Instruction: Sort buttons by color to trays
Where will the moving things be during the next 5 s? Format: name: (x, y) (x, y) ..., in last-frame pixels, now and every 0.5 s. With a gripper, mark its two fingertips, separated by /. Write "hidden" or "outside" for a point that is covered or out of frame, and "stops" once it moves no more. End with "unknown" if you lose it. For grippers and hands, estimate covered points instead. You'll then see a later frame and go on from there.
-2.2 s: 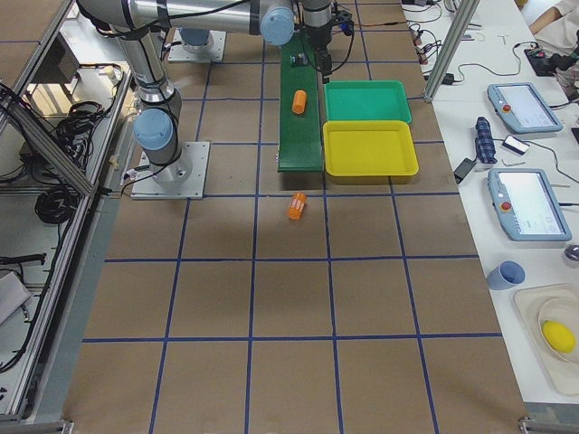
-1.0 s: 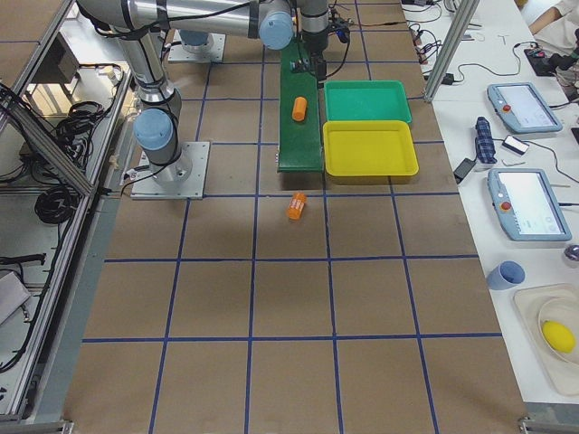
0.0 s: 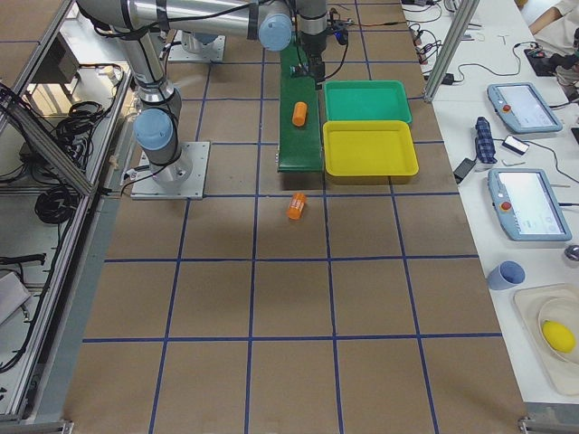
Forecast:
plain orange cylinder: (299, 114) (299, 117) (299, 120) (299, 122) (300, 125) (300, 128) (300, 131) (300, 134) (300, 138) (300, 141) (300, 145)
green push button: (299, 71) (299, 73) (299, 75) (299, 78) (300, 80) (300, 83) (300, 85) (300, 88) (300, 90) (300, 93) (303, 95)
robot's left gripper: (292, 5)/(294, 15) (288, 11)/(290, 21) (286, 13)/(287, 23) (283, 15)/(284, 25) (289, 16)/(289, 20) (305, 3)/(306, 8) (308, 13)/(308, 17) (300, 24)/(300, 28) (297, 27)/(297, 31) (292, 29)/(292, 35) (298, 10)/(299, 18)
robot's right gripper: (312, 72)/(319, 88) (313, 73)/(319, 89) (313, 73)/(318, 89) (313, 73)/(317, 90) (315, 72)/(320, 88) (314, 69)/(317, 85) (316, 69)/(319, 85) (310, 75)/(313, 89) (305, 80)/(309, 93) (303, 86)/(306, 97) (309, 90)/(311, 94)

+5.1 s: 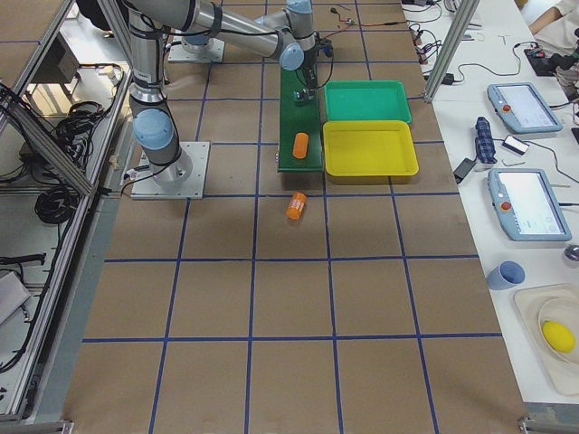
plain orange cylinder: (300, 146) (301, 149) (301, 152) (301, 156) (301, 162) (300, 169) (283, 189) stops
green push button: (303, 95) (322, 92) (341, 90) (357, 89) (361, 95) (365, 101) stops
green push button: hidden hidden hidden (302, 70) (302, 73) (302, 75) (302, 78) (302, 80) (302, 83) (302, 86) (302, 89)
robot's left gripper: (300, 5)/(301, 14) outside outside/(303, 2) (295, 8)/(295, 16) (292, 8)/(291, 16) (292, 11)/(291, 14) (303, 1)/(303, 4) (310, 3)/(310, 7) (305, 20)/(305, 24) (304, 25)/(304, 29) (305, 24)/(305, 30)
robot's right gripper: (310, 90)/(312, 94) (320, 82)/(323, 86) (345, 76)/(348, 80) (365, 83)/(369, 88) (362, 80)/(370, 91) (342, 73)/(350, 86) (321, 67)/(327, 81) (304, 69)/(310, 83) (301, 70)/(305, 85) (308, 74)/(312, 90) (308, 79)/(312, 94)

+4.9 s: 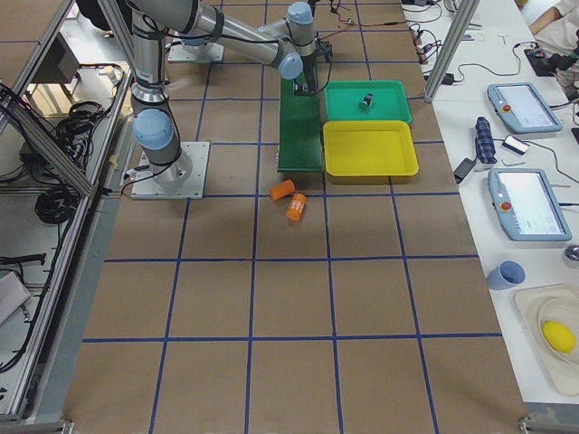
green push button: (302, 89) (302, 91) (313, 85) (326, 79) (334, 82) (341, 88) (344, 94) (347, 101) stops
yellow push button: hidden hidden hidden (298, 67) (298, 69) (298, 71) (298, 73) (298, 76) (298, 78) (298, 81) (298, 83)
robot's left gripper: (305, 25)/(305, 31) (309, 8)/(309, 17) outside outside outside outside stops
robot's right gripper: (308, 79)/(312, 94) (304, 81)/(308, 95) (306, 89)/(308, 95) (324, 78)/(328, 84) (339, 75)/(343, 81) (343, 85)/(347, 91) (348, 90)/(352, 96) (348, 92)/(354, 101) (349, 72)/(357, 87) (332, 51)/(340, 66) (314, 64)/(317, 80)

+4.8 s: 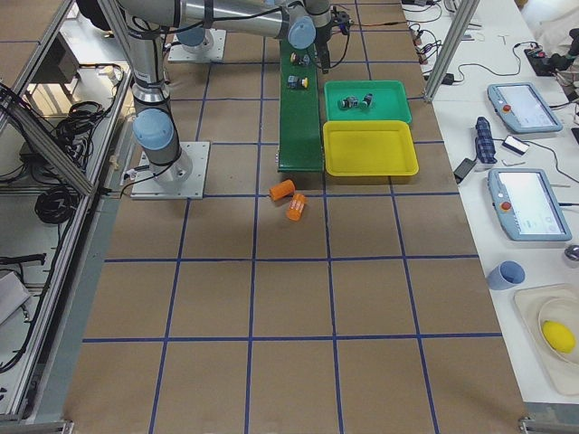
yellow push button: (298, 82) (298, 85) (298, 87) (299, 89) (300, 90) (309, 93) (331, 100) (353, 107) (356, 119) (356, 132) (356, 137)
yellow push button: (300, 59) (300, 61) (300, 64) (300, 66) (300, 69) (300, 71) hidden hidden hidden hidden hidden
robot's right gripper: (320, 56)/(325, 72) (310, 71)/(312, 87) (305, 72)/(304, 89) (297, 78)/(296, 93) (293, 86)/(294, 98) (303, 90)/(304, 96) (332, 90)/(335, 95) (350, 112)/(355, 117) (352, 132)/(357, 139) (352, 118)/(361, 131) (336, 86)/(341, 101)

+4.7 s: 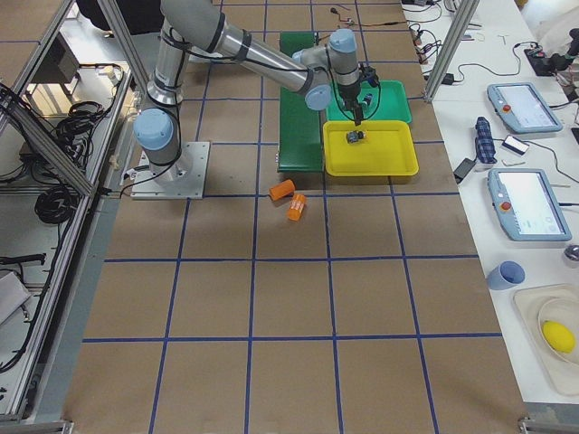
yellow push button: hidden hidden hidden (301, 89) (310, 84) (326, 96) (346, 118) (366, 140) (370, 150) (370, 159) (370, 159)
robot's right gripper: (349, 107)/(358, 121) (329, 78)/(332, 93) (309, 77)/(309, 92) (301, 86)/(301, 98) (308, 87)/(308, 93) (331, 91)/(333, 97) (351, 124)/(356, 130) (369, 144)/(374, 150) (370, 138)/(382, 152) (354, 111)/(365, 126) (318, 69)/(327, 86)

